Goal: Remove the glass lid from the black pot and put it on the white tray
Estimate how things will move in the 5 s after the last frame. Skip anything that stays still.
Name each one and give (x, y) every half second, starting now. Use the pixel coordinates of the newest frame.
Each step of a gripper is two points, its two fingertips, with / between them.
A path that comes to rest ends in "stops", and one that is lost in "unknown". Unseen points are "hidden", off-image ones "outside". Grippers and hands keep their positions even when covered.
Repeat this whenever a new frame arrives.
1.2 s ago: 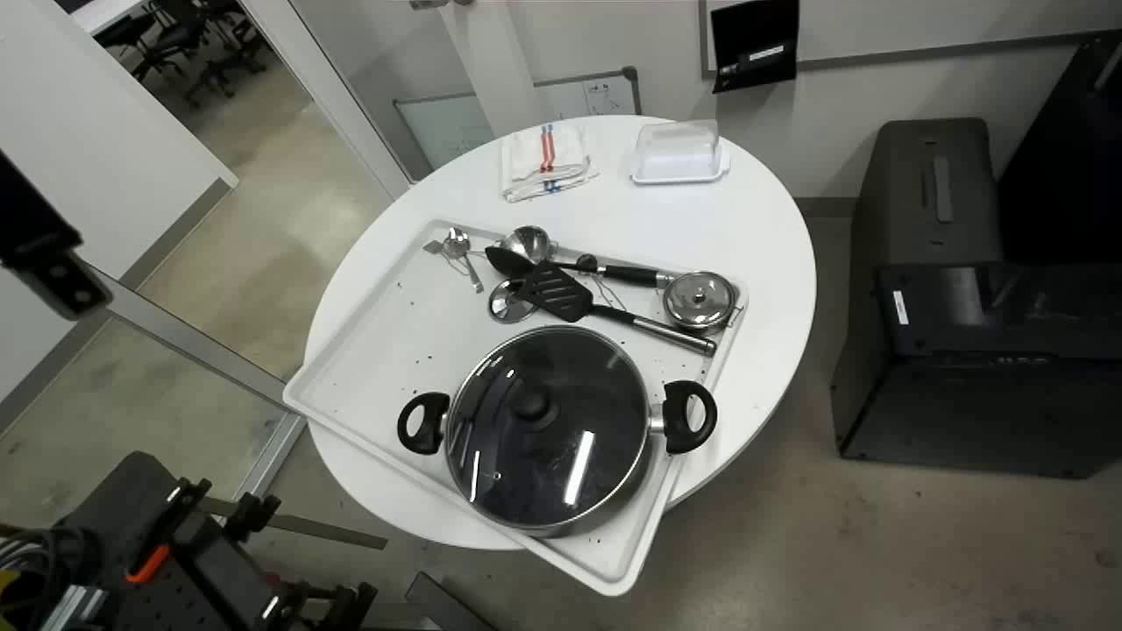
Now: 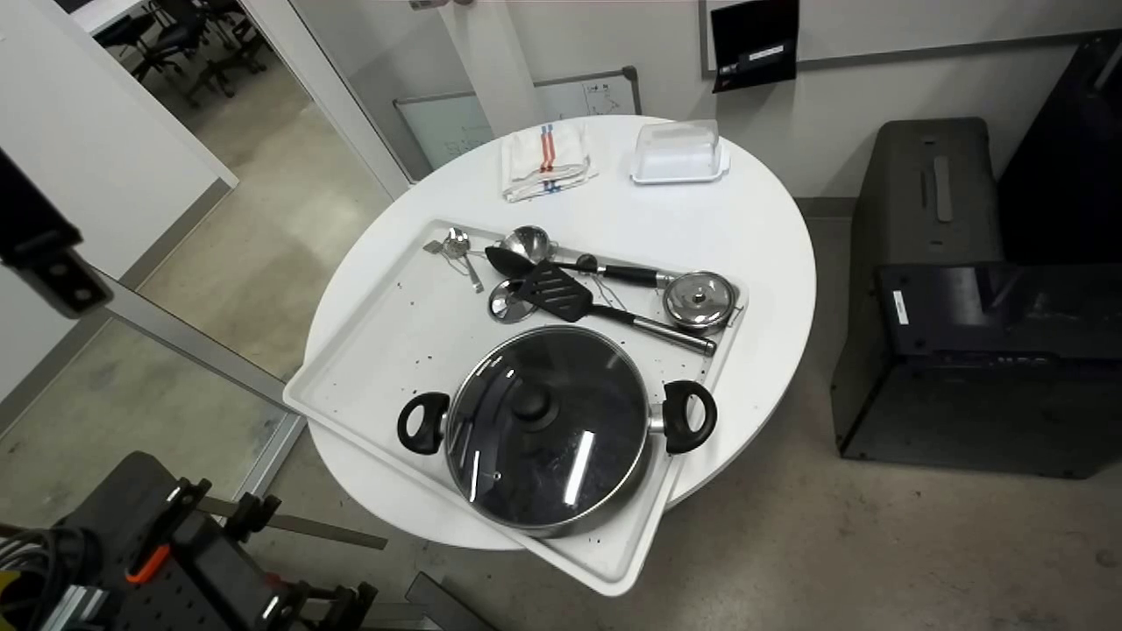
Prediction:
glass lid with black knob: (545, 424) (545, 424) (545, 424) (545, 424) (545, 424) (545, 424) (545, 424) (547, 426) (548, 427) (544, 416) (530, 366)
gripper: (91, 310)/(9, 250) (160, 291)/(82, 238) (317, 291)/(256, 240) (449, 311)/(408, 261) (521, 360)/(493, 303) (533, 416)/(513, 355) (531, 439)/(514, 378) (545, 439)/(528, 383) (545, 425)/(535, 393) (543, 415)/(533, 384) (525, 365)/(514, 334)

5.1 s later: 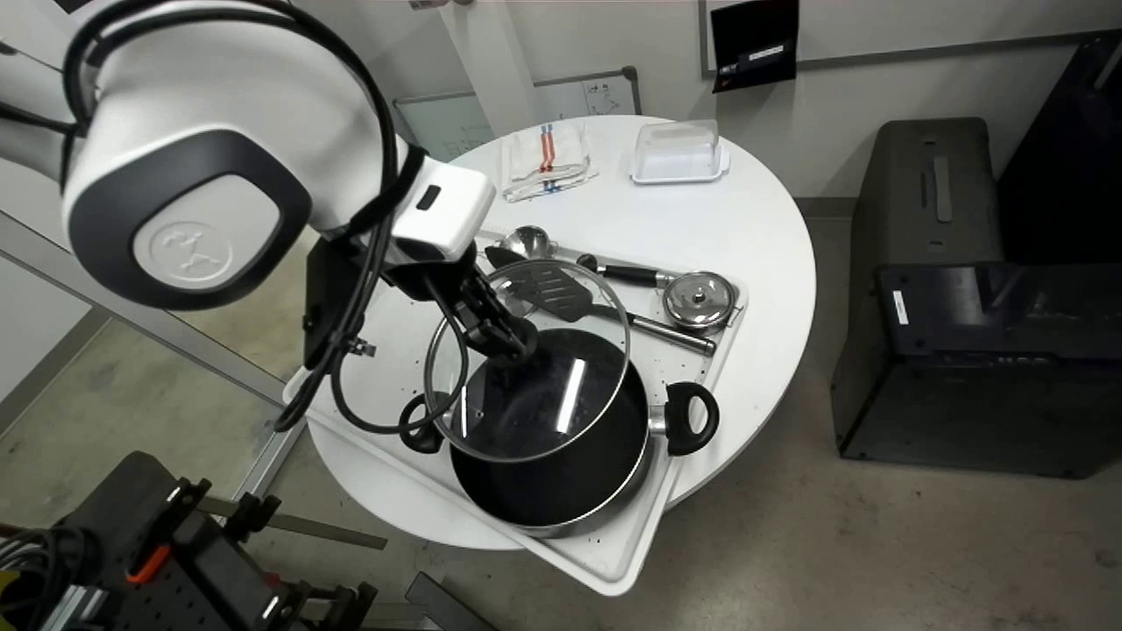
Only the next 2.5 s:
glass lid with black knob: (528, 359) (477, 323) (428, 317) (402, 328) (403, 338) (417, 352)
gripper: (521, 357)/(510, 328) (476, 312)/(460, 292) (420, 297)/(403, 287) (398, 312)/(380, 308) (395, 322)/(376, 318) (417, 335)/(397, 333)

